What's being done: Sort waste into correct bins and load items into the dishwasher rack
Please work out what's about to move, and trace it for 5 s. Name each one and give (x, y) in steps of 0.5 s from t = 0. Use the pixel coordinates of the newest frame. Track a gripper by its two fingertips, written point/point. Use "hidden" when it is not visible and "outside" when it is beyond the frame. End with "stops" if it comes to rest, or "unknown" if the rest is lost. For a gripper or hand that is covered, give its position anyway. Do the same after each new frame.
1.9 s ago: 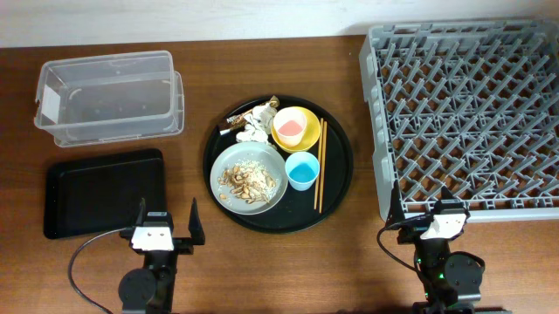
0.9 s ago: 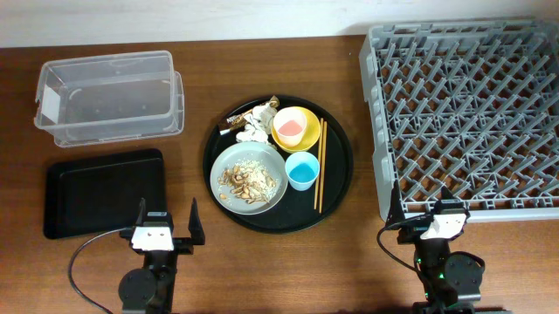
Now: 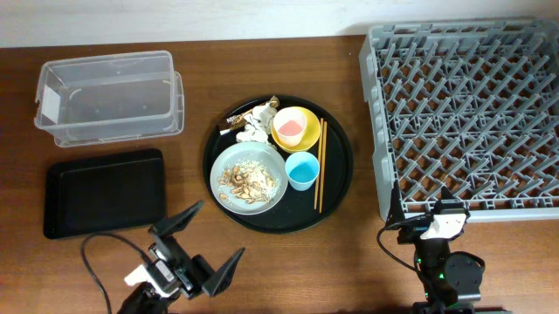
large crumpled white napkin: (253, 130) (253, 130) (253, 130) (253, 130) (253, 130) (254, 131) (251, 129) (196, 124) (128, 119) (114, 118) (114, 118)
robot's left gripper: (201, 202)/(240, 245) (173, 146)/(220, 162) (191, 99)/(237, 103) (223, 115)/(260, 116) (239, 134)/(261, 131) (249, 135)/(253, 135) (245, 128)/(245, 128) (196, 78)/(196, 78) (65, 77)/(92, 50) (145, 79)/(172, 57) (242, 113)/(258, 107)

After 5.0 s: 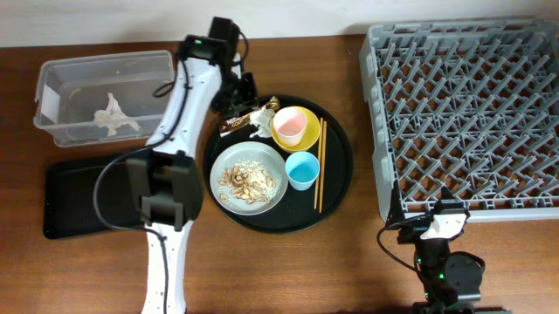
small crumpled white napkin: (262, 122) (256, 105) (249, 88) (243, 72) (170, 90) (126, 101) stops
gold and brown wrapper: (249, 117) (249, 116) (249, 116) (249, 115) (249, 115) (249, 115) (249, 115) (249, 115) (250, 112) (165, 71) (132, 88)
robot's left gripper: (242, 113)/(258, 107) (253, 125)/(269, 118) (261, 132)/(261, 132) (228, 69)/(228, 69) (113, 63)/(117, 59) (136, 84)/(172, 67) (240, 88)/(263, 96) (245, 112)/(254, 116) (255, 116)/(255, 116) (164, 47)/(164, 47) (97, 92)/(111, 57)

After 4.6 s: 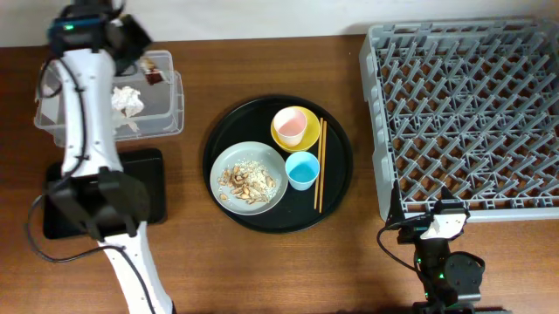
gold and brown wrapper: (144, 61) (128, 94) stops
robot's left gripper: (139, 49)/(139, 49) (96, 96)/(108, 57) (73, 116)/(90, 69) (71, 174)/(102, 127) (91, 239)/(124, 193) (92, 253)/(116, 206) stops
robot's right gripper: (396, 191)/(441, 189) (396, 191)/(441, 189) (396, 191)/(441, 189) (396, 191)/(441, 189) (396, 191)/(441, 189) (372, 200)/(408, 188) (383, 198)/(403, 181) (357, 147)/(402, 137) (274, 188)/(311, 163) (267, 175)/(295, 162) (275, 180)/(292, 174)

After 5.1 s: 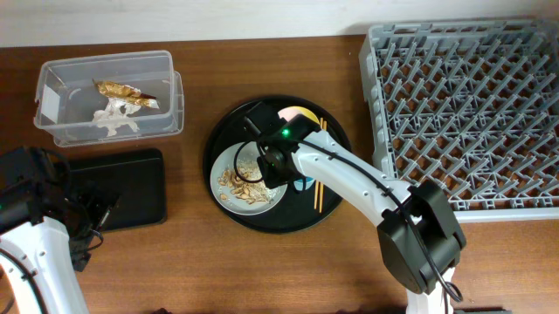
blue cup: (302, 170) (302, 170) (302, 170) (302, 170) (303, 163) (431, 88) (461, 69) (473, 71) (476, 72) (480, 73) (477, 78)
robot's right gripper: (275, 180)/(292, 174) (286, 181)/(291, 180) (273, 160)/(299, 151) (282, 185)/(298, 180) (290, 168)/(290, 168) (423, 81)/(423, 81) (465, 63)/(465, 63) (479, 65)/(479, 65) (480, 68)/(480, 69) (486, 66)/(485, 67) (488, 76)/(488, 78)

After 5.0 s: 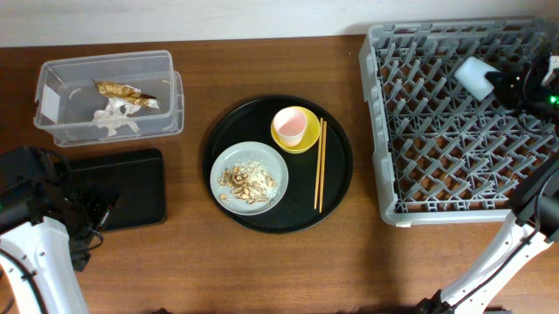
blue cup: (477, 78) (487, 94) (483, 101) stops
pink cup: (290, 126) (290, 126) (290, 126) (290, 126) (290, 126) (303, 114) (376, 73) (461, 100) (456, 116) (465, 125) (475, 134)
robot's right gripper: (488, 76)/(488, 78) (517, 74)/(521, 97) (515, 53)/(526, 76) (318, 78)/(342, 76) (262, 129)/(277, 124) (273, 130)/(274, 130) (423, 45)/(424, 45) (465, 91)/(465, 91) (471, 110)/(471, 110) (479, 117)/(478, 119) (497, 129)/(497, 139)

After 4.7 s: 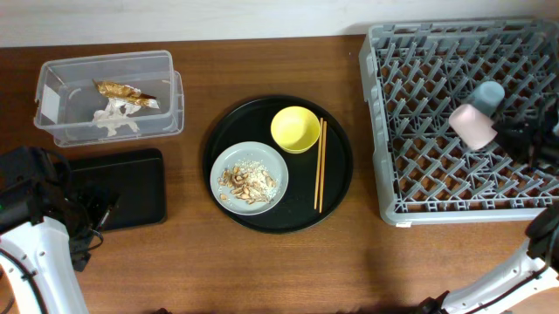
pink cup: (473, 126) (476, 139) (479, 147) stops
robot's right gripper: (494, 127)/(493, 134) (518, 120)/(522, 140) (434, 98)/(450, 110) (343, 141)/(355, 141) (329, 158)/(343, 158) (325, 166)/(336, 167) (319, 168)/(331, 168) (328, 164)/(339, 165) (328, 169)/(339, 170) (327, 163)/(339, 164) (322, 168)/(333, 169)

